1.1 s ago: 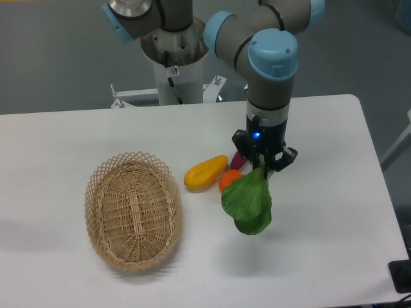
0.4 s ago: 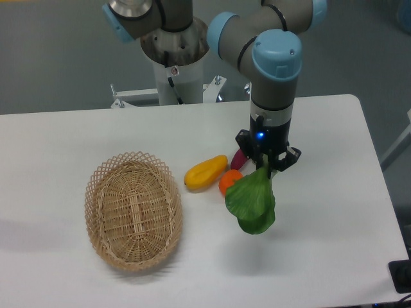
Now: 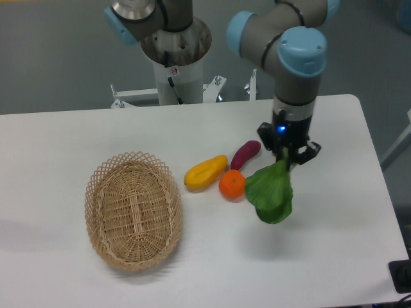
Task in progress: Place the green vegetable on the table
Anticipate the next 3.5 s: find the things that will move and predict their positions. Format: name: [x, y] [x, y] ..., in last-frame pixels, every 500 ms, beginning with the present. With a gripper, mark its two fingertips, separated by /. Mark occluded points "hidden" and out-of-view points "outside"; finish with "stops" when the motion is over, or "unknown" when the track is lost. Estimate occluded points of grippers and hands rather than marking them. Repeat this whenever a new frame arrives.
green bok choy: [272, 187] [289, 180] [297, 175] [295, 174] [292, 177] stops
gripper: [289, 169]/[278, 164] [310, 161]/[300, 156] [315, 161]/[306, 155] [310, 158]/[302, 152] [316, 162]/[291, 146] [331, 163]/[301, 146] [362, 142]/[327, 125] [377, 107]/[346, 85]

